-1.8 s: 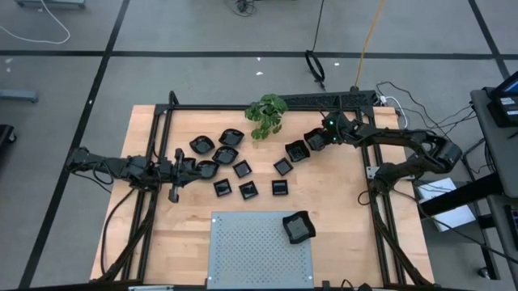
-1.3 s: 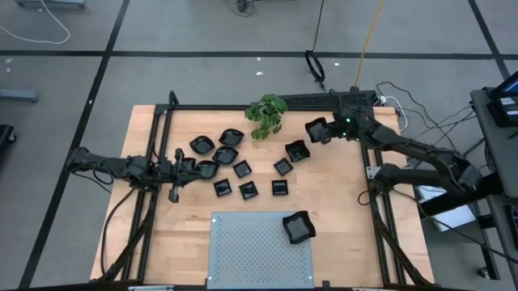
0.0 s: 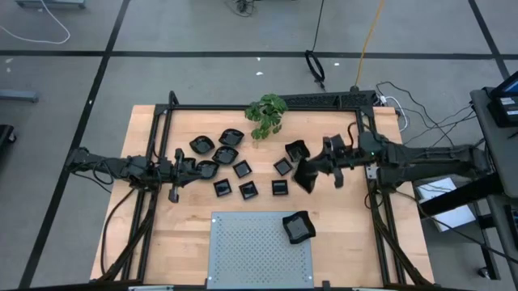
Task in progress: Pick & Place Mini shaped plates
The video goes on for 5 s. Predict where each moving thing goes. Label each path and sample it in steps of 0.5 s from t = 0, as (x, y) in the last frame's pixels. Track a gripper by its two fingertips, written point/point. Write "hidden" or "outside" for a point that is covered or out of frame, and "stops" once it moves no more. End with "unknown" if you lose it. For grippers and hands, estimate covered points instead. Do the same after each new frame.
black wavy square dish: (305, 175) (302, 212) (302, 224) (302, 229) stops
robot's right gripper: (304, 164)/(304, 164) (300, 199)/(300, 199) (297, 212)/(297, 212) (297, 216)/(297, 216) (294, 221)/(294, 221) (294, 220)/(294, 220) (294, 220)/(294, 220) (294, 222)/(292, 219) (304, 213)/(302, 208) (310, 155)/(311, 151) (309, 136)/(310, 133)

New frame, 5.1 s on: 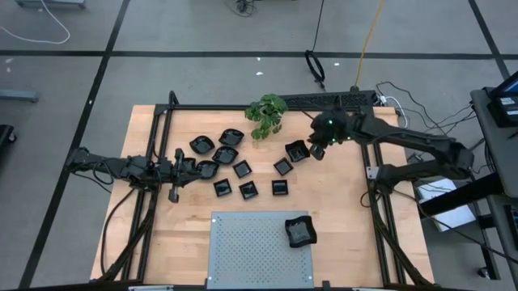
robot's right gripper: (307, 139)/(309, 136) (308, 145)/(310, 143) (307, 147)/(309, 145) (304, 149)/(306, 147) stops

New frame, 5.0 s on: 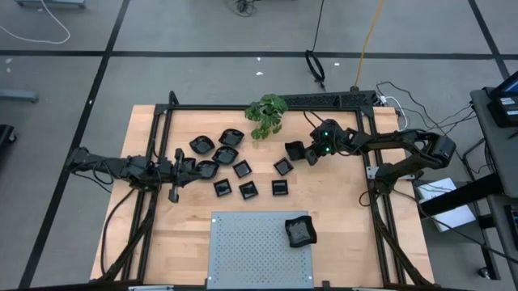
black wavy square dish: (295, 151) (296, 151) (296, 147) (298, 139) (295, 168) (299, 210) (301, 230) stops
robot's right gripper: (303, 150)/(304, 149) (304, 150)/(304, 150) (304, 141)/(304, 141) (305, 133)/(305, 133) (301, 158)/(301, 158) (293, 201)/(293, 201) (302, 216)/(302, 216) (300, 219)/(300, 219) (300, 219)/(300, 219) (300, 221)/(298, 216) (328, 204)/(324, 198)

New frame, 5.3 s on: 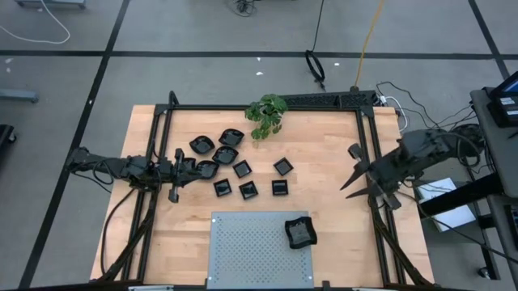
robot's left gripper: (202, 176)/(202, 178) (202, 176)/(202, 178) (202, 176)/(202, 178) (202, 176)/(202, 178) (202, 176)/(202, 178) (199, 170)/(199, 172) (199, 161)/(199, 163) (190, 138)/(194, 150) (215, 128)/(224, 142) (234, 138)/(241, 150) (241, 154)/(244, 165)
robot's right gripper: (344, 197)/(340, 190) (338, 198)/(335, 192) (326, 181)/(326, 175) stops

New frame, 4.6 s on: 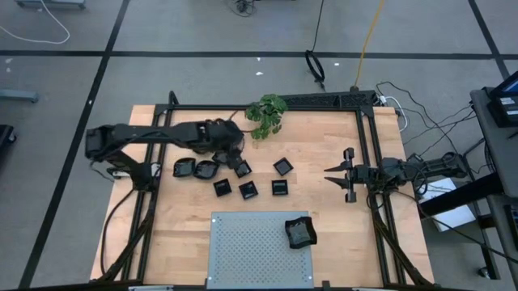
robot's left gripper: (235, 140)/(240, 152) (242, 157)/(245, 167) (243, 156)/(245, 166) (243, 161)/(245, 171) (243, 158)/(245, 169) (247, 156)/(249, 166) (244, 148)/(247, 159) (245, 153)/(248, 164) (244, 155)/(246, 166) (244, 159)/(245, 164) (245, 162)/(245, 163)

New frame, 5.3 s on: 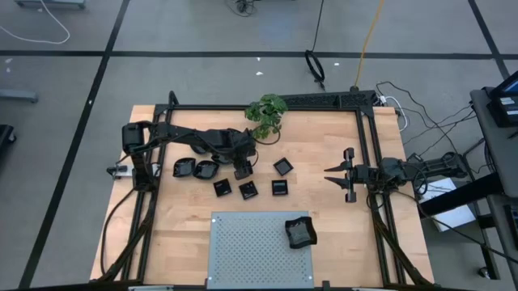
small black square dish: (244, 169) (244, 169) (244, 170) (244, 170) (245, 169) (248, 167) (248, 161) (250, 167) (254, 200) (261, 238) (267, 256)
robot's left gripper: (245, 162)/(246, 163) (245, 161)/(246, 166) (244, 160)/(245, 166) (244, 162)/(245, 167) (245, 164)/(246, 165) (250, 159)/(250, 159) (251, 152)/(251, 152) (253, 154)/(253, 154) (257, 197)/(257, 198) (271, 238)/(271, 239) (272, 247)/(272, 248)

